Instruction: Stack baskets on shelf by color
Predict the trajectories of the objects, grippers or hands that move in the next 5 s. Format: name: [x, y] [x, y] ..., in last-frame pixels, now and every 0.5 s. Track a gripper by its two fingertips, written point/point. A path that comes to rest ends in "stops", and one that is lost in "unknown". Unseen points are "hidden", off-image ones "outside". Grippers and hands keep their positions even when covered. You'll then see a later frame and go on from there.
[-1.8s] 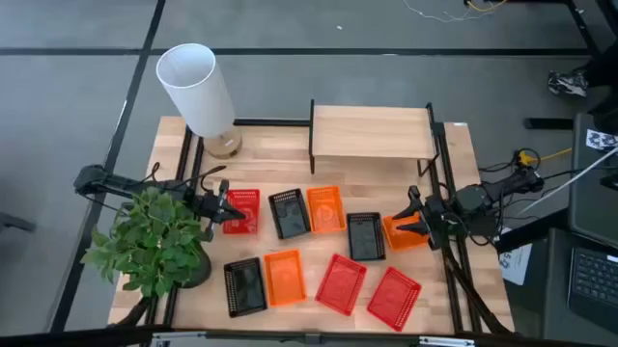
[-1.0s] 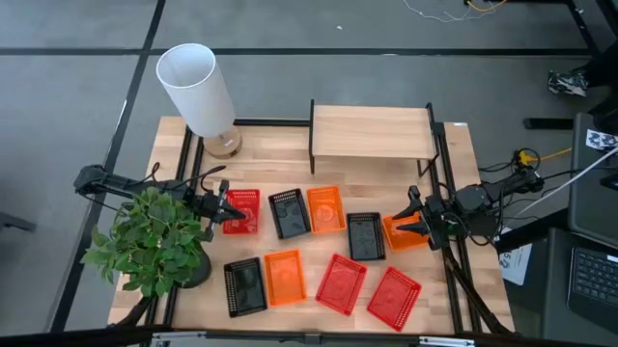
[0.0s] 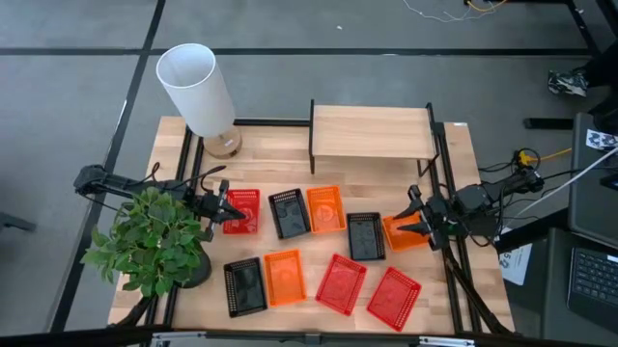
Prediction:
robot's left gripper: [246, 217]/[246, 217] [246, 211]/[246, 211] [246, 194]/[246, 194] stops
robot's right gripper: [397, 228]/[394, 220] [415, 215]/[409, 207] [398, 219]/[394, 209] [387, 229]/[388, 220] [409, 243]/[410, 234] [397, 243]/[401, 236] [390, 243]/[395, 237] [387, 246]/[392, 240] [410, 250]/[415, 243] [421, 237]/[426, 230] [409, 217]/[415, 212]

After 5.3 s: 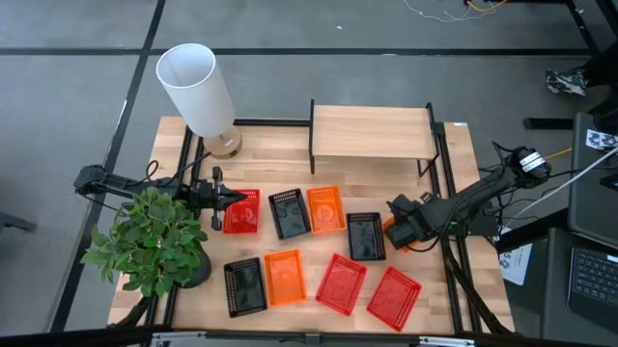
orange plastic basket: [407, 228] [407, 228] [408, 227] [411, 219] [396, 182] [369, 128] [337, 120] [333, 125] stops
robot's right gripper: [400, 218]/[406, 212] [386, 238]/[391, 231] [390, 244]/[395, 238] [400, 238]/[400, 237] [376, 216]/[376, 216] [363, 155]/[363, 155] [337, 144]/[337, 144] [337, 148]/[337, 147] [340, 146]/[340, 141] [353, 190]/[353, 185] [375, 229]/[375, 224]

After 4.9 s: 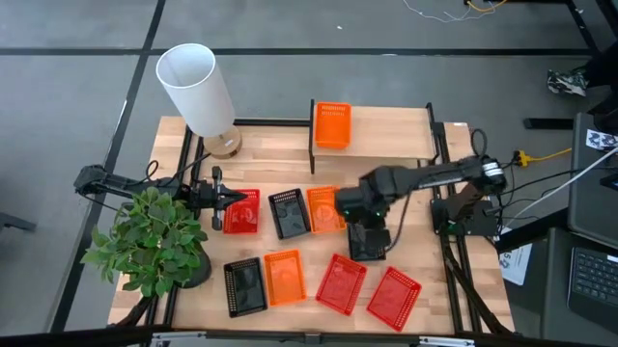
orange plastic basket: [285, 277] [285, 277] [289, 275] [294, 273] [298, 271] [320, 265] [328, 256] stops
red plastic basket: [341, 283] [341, 283] [341, 283] [341, 283] [341, 283] [348, 289] stops
robot's right gripper: [370, 225]/[370, 220] [354, 265]/[354, 260] [294, 263]/[293, 257] [268, 276]/[267, 271] [307, 268]/[307, 263] [344, 253]/[344, 248] [348, 252]/[347, 247] [362, 245]/[363, 240] [284, 268]/[284, 262] [253, 291]/[251, 286] [267, 281]/[267, 276]

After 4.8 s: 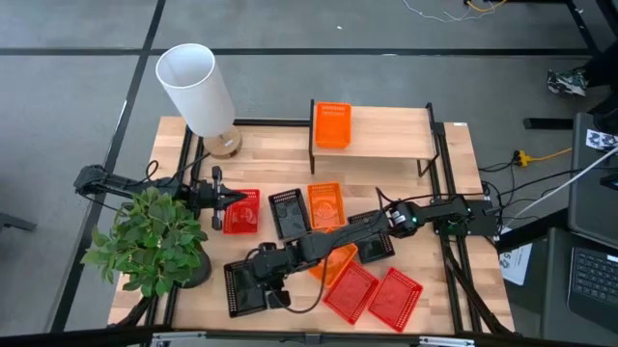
black plastic basket: [245, 287] [266, 281] [278, 277] [255, 282] [250, 282] [250, 282] [252, 281] [261, 275] [271, 267] stops
robot's right gripper: [260, 287]/[259, 282] [279, 278]/[279, 273] [284, 277]/[283, 272] [267, 281]/[266, 275] [260, 282]/[259, 276] [259, 282]/[258, 277] [260, 266]/[260, 260] [272, 259]/[272, 254] [288, 254]/[289, 249] [308, 250]/[308, 244] [347, 243]/[348, 238]

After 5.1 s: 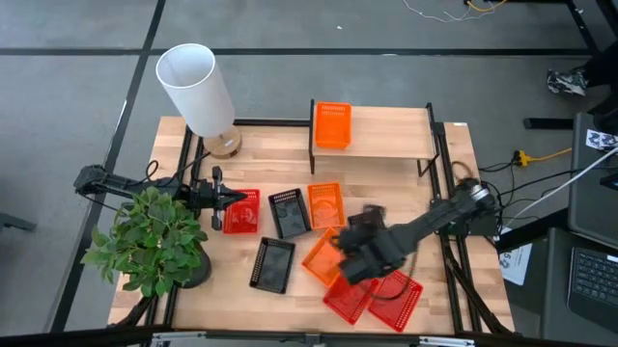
black plastic basket: [371, 237] [371, 237] [370, 235] [369, 233] [369, 231] [369, 231] [369, 231] [369, 231] [371, 226] [375, 212] [380, 199]
robot's right gripper: [360, 237]/[362, 231] [383, 257]/[384, 252] [384, 262]/[384, 257] [381, 262]/[381, 257] [378, 253]/[378, 248] [374, 258]/[374, 253] [373, 258]/[373, 252] [375, 259]/[374, 249] [373, 256]/[373, 246] [375, 245]/[375, 245] [378, 223]/[378, 223]

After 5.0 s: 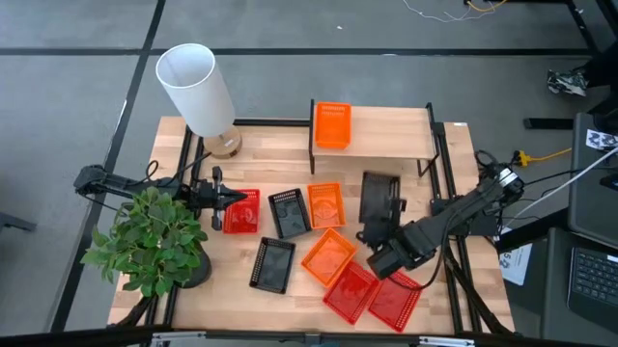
orange plastic basket: [329, 256] [329, 256] [329, 256] [329, 256] [329, 256] [329, 256] [329, 256] [329, 256] [331, 256] [339, 256] [342, 255]
orange plastic basket: [326, 205] [326, 205] [326, 205] [326, 205] [326, 205] [326, 205] [326, 205] [326, 205] [332, 205] [358, 205] [369, 204]
black plastic basket: [380, 199] [382, 150] [382, 122] [379, 124] stops
black plastic basket: [290, 213] [290, 213] [290, 213] [290, 213] [290, 213] [290, 213] [290, 213] [290, 213] [295, 213] [322, 210] [333, 209]
red plastic basket: [241, 211] [241, 211] [241, 211] [241, 211] [241, 211] [241, 211] [241, 211] [241, 211] [248, 212] [283, 216] [296, 218]
robot's left gripper: [247, 196]/[247, 196] [248, 197]/[248, 197] [248, 197]/[248, 197] [248, 197]/[248, 197] [248, 197]/[248, 197] [248, 197]/[248, 197] [242, 192]/[242, 192] [246, 200]/[246, 200] [247, 206]/[247, 206] [298, 216]/[298, 216] [283, 210]/[283, 210]
robot's right gripper: [378, 223]/[378, 223] [381, 168]/[381, 168] [377, 144]/[377, 144] [375, 145]/[375, 144] [376, 146]/[376, 142] [377, 145]/[378, 137] [391, 195]/[393, 188] [403, 211]/[405, 204] [403, 226]/[404, 218] [403, 236]/[403, 228] [404, 237]/[404, 229]

